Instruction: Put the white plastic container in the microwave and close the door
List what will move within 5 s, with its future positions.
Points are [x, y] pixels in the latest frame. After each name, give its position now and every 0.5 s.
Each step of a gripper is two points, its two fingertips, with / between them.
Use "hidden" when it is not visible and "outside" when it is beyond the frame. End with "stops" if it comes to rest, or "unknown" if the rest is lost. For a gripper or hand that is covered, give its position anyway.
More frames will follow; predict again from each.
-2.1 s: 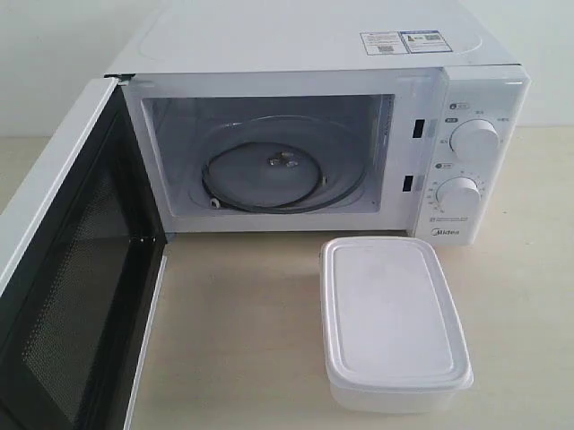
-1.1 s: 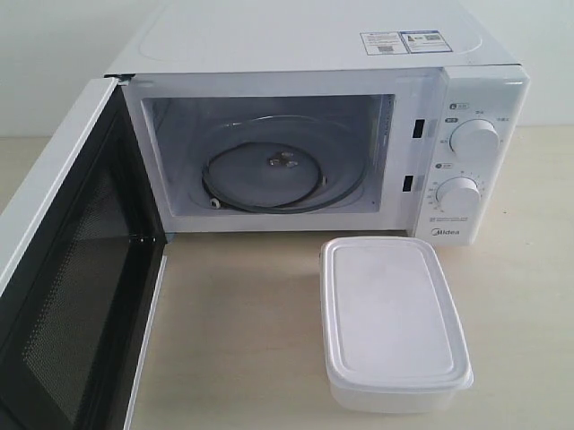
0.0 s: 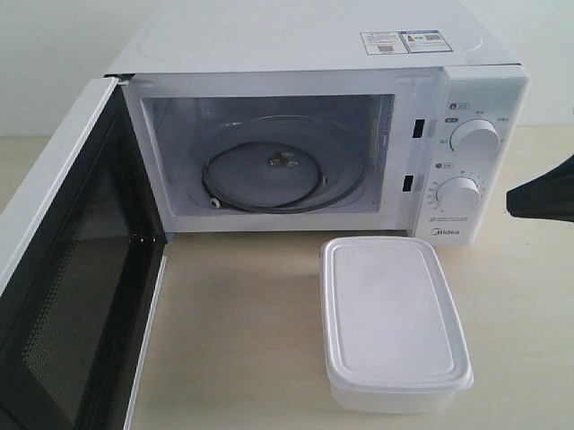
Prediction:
white plastic container: [393, 323] [393, 323] [393, 323] [390, 323] [375, 324] [368, 328] [365, 323] [362, 332] [373, 327] [402, 312] [449, 318]
right gripper: [508, 200]/[511, 210] [491, 232]/[494, 242] [457, 250]/[489, 272] [423, 285]/[452, 305] [424, 293]/[439, 304] [431, 304]/[445, 318] [444, 319]/[458, 338] [446, 339]/[460, 360] [455, 336]/[469, 357] [481, 324]/[494, 346] [525, 337]/[537, 360]

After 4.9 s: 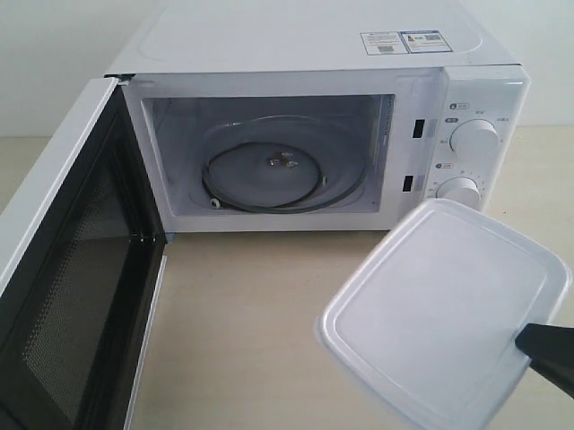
white plastic container: [444, 321] [472, 305] [458, 308] [491, 244] [456, 171] [338, 210] [280, 208] [269, 182] [266, 168] [267, 155] [271, 152]
right gripper: [518, 338]/[531, 360] [551, 335]/[562, 359] [540, 339]/[551, 363] [572, 284]/[572, 309] [537, 215]/[537, 240] [407, 242]/[412, 263] [331, 234]/[335, 253] [302, 206]/[307, 224] [288, 189]/[292, 206] [283, 174]/[286, 190] [284, 173]/[287, 189]

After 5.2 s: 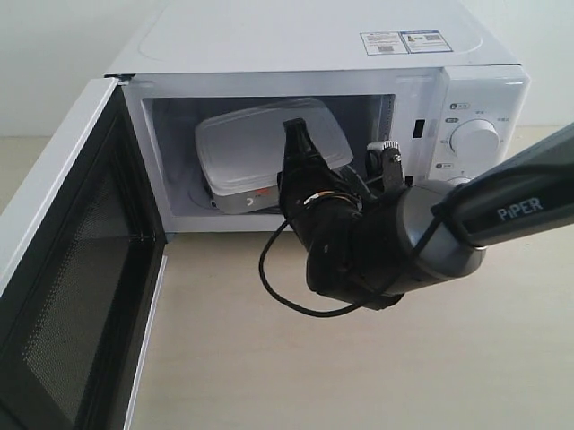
white plastic container: [272, 155] [265, 153] [271, 159] [271, 159] [269, 157] [265, 152] [262, 147] stops
right gripper: [283, 177]/[287, 193] [275, 176]/[279, 191] [273, 161]/[278, 189] [260, 164]/[278, 196] [250, 169]/[273, 192] [241, 176]/[264, 181] [237, 177]/[259, 175] [184, 252]/[226, 222] [130, 343]/[187, 279] [124, 381]/[174, 306] [151, 372]/[185, 286]

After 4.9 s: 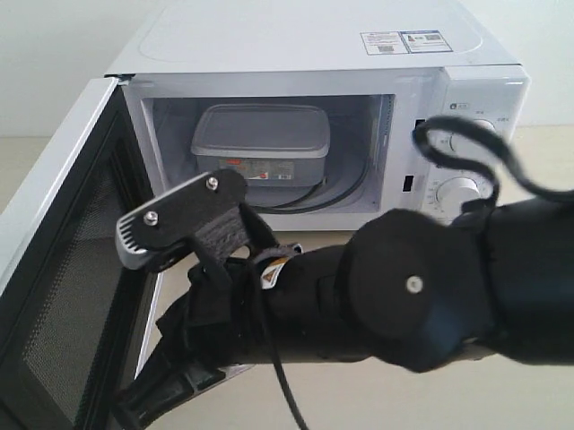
right gripper: [118, 412]/[163, 327] [215, 291]/[229, 204] outside outside outside outside outside outside outside outside outside

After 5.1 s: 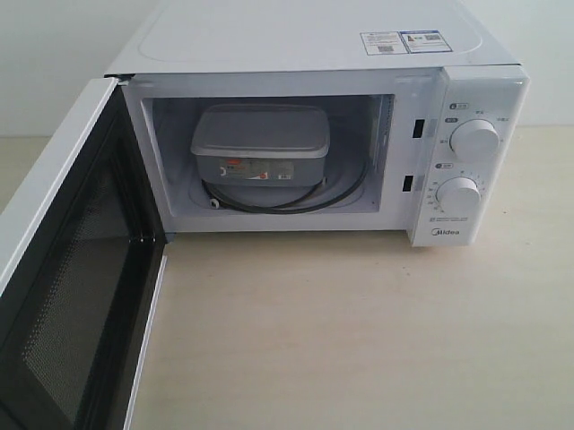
white microwave door with dark window: [76, 282] [76, 282] [76, 282] [188, 282] [269, 209] [282, 176] [283, 188] [281, 190] stops
left gripper: outside outside outside [131, 242]/[136, 231] [201, 166]/[206, 158] [223, 138]/[227, 130] [204, 134]/[208, 125] [146, 106]/[150, 95] [104, 92]/[109, 79] [74, 88]/[77, 73] [75, 96]/[79, 81]
right gripper: outside outside outside outside outside outside outside outside outside [552, 94]/[567, 63] [536, 59]/[552, 27]

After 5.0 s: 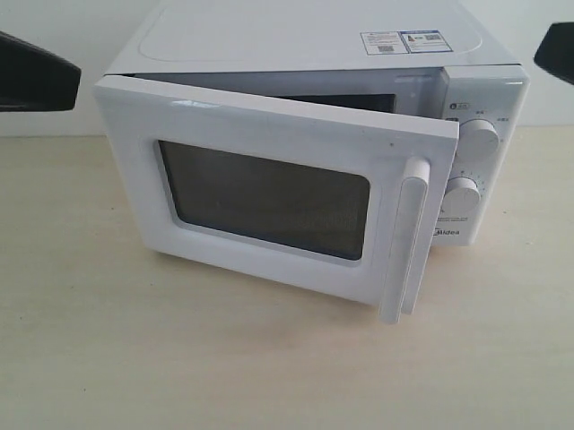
white microwave door with dark window: [281, 192] [281, 192] [281, 192] [281, 192] [281, 191] [280, 185] [277, 166] [273, 162] stops
left gripper: [75, 96]/[79, 81] [75, 91]/[79, 75] [75, 84]/[79, 68] [75, 83]/[79, 67] [75, 83]/[79, 67] [75, 83]/[79, 67] [75, 82]/[79, 65] [75, 75]/[78, 58] stops
right gripper: [536, 59]/[552, 27] [508, 34]/[524, 4] [474, 27]/[489, 4] [391, 125]/[460, 83] [323, 163]/[405, 119] [281, 175]/[364, 135] [313, 147]/[389, 116] [303, 144]/[375, 114] [309, 138]/[388, 99] [370, 142]/[437, 109] [468, 152]/[512, 135]

